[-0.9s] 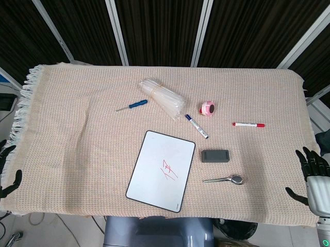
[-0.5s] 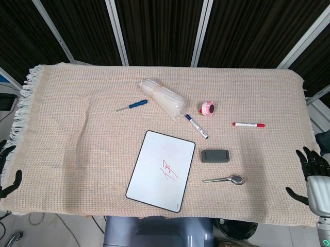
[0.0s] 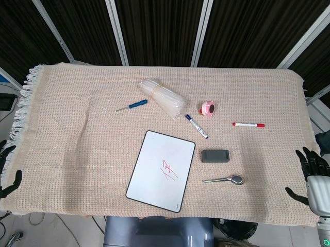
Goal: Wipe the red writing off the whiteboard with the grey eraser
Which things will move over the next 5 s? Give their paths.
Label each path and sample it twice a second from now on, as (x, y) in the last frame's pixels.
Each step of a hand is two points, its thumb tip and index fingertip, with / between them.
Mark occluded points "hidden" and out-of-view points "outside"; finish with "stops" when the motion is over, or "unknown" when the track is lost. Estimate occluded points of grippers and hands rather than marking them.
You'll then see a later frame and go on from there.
grey eraser: (216, 156) (216, 156) (216, 156) (216, 156) (216, 156) (216, 156) (214, 156) (208, 155) (188, 154) (173, 155) (168, 163)
right robot hand: (286, 188)/(296, 151) (278, 190)/(284, 152) (262, 183)/(261, 146) (241, 173)/(236, 140) (228, 168)/(222, 143) (217, 164)/(213, 146) (214, 163)/(210, 148) (207, 162)/(203, 147) (188, 161)/(184, 147) (172, 163)/(168, 149) (168, 170)/(163, 156)

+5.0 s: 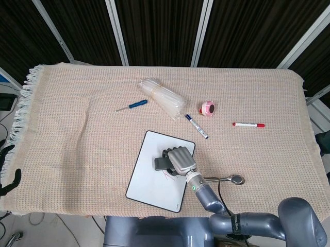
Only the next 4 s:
grey eraser: (168, 163) (171, 176) (171, 176) (178, 167) (189, 160) (201, 160) (209, 161) (212, 162) (212, 162)
right robot hand: (168, 170)/(163, 156) (171, 184)/(166, 170) (171, 184)/(166, 170) (177, 174)/(172, 160) (187, 167)/(184, 153) (199, 167)/(196, 153) (207, 168)/(204, 154) (212, 170)/(208, 152) (216, 171)/(208, 140)

